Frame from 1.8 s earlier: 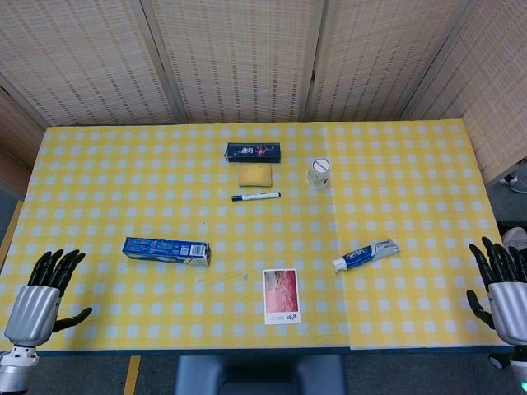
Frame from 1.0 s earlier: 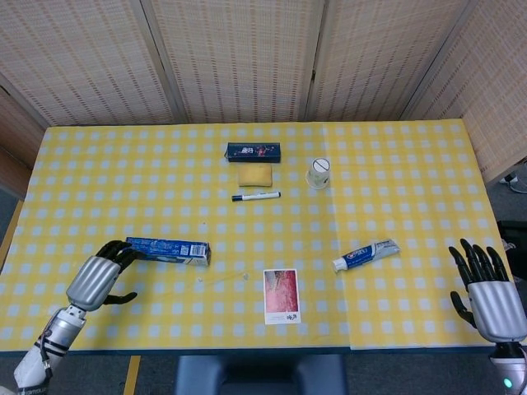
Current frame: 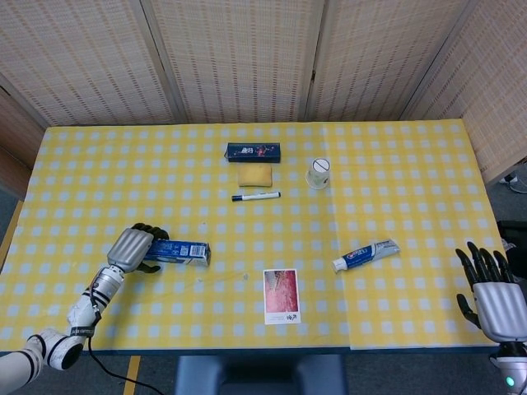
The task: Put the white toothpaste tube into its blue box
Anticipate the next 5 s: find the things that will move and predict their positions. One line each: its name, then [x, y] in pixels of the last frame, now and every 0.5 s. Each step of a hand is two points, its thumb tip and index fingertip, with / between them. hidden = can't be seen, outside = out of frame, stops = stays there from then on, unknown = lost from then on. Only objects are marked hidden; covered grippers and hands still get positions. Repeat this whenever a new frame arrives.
blue toothpaste box: [166, 251] [165, 256] [161, 255] [154, 257] [132, 266] [121, 262] [116, 256] [110, 252] [106, 250] [110, 252] [132, 257]
white and blue toothpaste tube: [366, 255] [366, 255] [366, 255] [366, 255] [366, 255] [366, 255] [366, 255] [367, 256] [367, 253] [358, 249] [337, 247]
left robot hand: [160, 267]/[168, 239] [161, 267]/[163, 244] [158, 265]/[159, 243] [149, 267]/[150, 246] [124, 279]/[119, 257] [114, 274]/[109, 253] [110, 268]/[104, 248] [106, 264]/[99, 245] [103, 262]/[94, 243] [107, 264]/[98, 245] [128, 270]/[120, 250]
right robot hand: [459, 295]/[458, 250] [456, 297]/[454, 252] [455, 298]/[451, 253] [451, 301]/[447, 256] [422, 286]/[407, 244] [380, 264]/[361, 232] [367, 268]/[351, 243] [360, 267]/[347, 249] [357, 264]/[346, 245] [348, 258]/[342, 240] [336, 253]/[334, 233]

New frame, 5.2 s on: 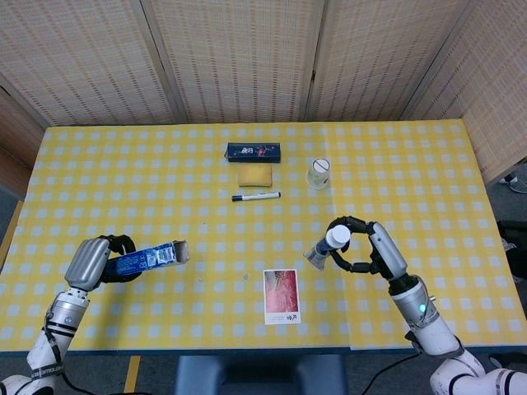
blue toothpaste box: [145, 260] [186, 280] [212, 299] [228, 304] [231, 303] [228, 297] [224, 292] [217, 286] [209, 279] stops
white and blue toothpaste tube: [327, 247] [302, 245] [282, 254] [267, 260] [259, 264] [252, 271] [246, 274] [233, 272] [221, 267] stops
left robot hand: [140, 272]/[132, 252] [184, 294]/[178, 267] [206, 314]/[206, 282] [226, 322]/[226, 286] [228, 322]/[229, 283] [224, 317]/[224, 276] [221, 311]/[221, 271] [213, 307]/[214, 265] [205, 301]/[207, 257] [210, 300]/[210, 258] [208, 297]/[207, 256]
right robot hand: [332, 252]/[330, 230] [312, 248]/[306, 226] [290, 254]/[280, 233] [275, 260]/[263, 236] [268, 262]/[256, 239] [263, 268]/[251, 247] [260, 273]/[248, 252] [267, 272]/[237, 232] [281, 273]/[254, 228] [278, 292]/[255, 243] [275, 304]/[247, 239]

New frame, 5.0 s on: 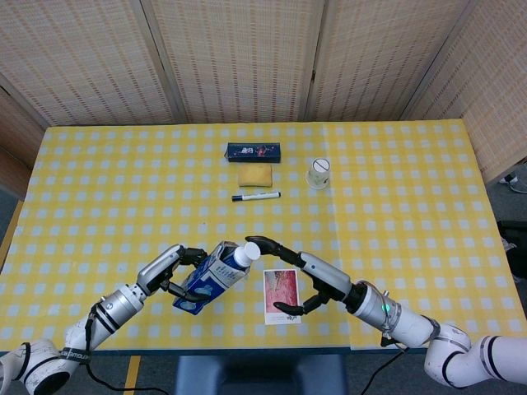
blue toothpaste box: [211, 277] [209, 277] [210, 277] [209, 277] [208, 282] [208, 283] [201, 276] [181, 262] [170, 259] [161, 270] [167, 281]
white and blue toothpaste tube: [224, 269] [221, 268] [220, 271] [216, 274] [214, 280] [211, 281] [204, 274] [182, 260] [170, 258] [163, 269] hidden
left robot hand: [208, 297]/[207, 256] [206, 296]/[206, 256] [208, 296]/[207, 256] [208, 296]/[206, 255] [207, 300]/[207, 259] [207, 300]/[207, 259] [201, 293]/[198, 252] [181, 281]/[175, 239] [170, 276]/[163, 239] [162, 281]/[157, 256] [165, 291]/[164, 270]
right robot hand: [275, 304]/[247, 239] [277, 308]/[251, 245] [274, 310]/[248, 249] [267, 312]/[242, 251] [265, 316]/[238, 258] [266, 317]/[239, 261] [290, 309]/[266, 249] [343, 296]/[330, 233] [408, 298]/[406, 244] [415, 302]/[412, 253] [441, 291]/[442, 244]

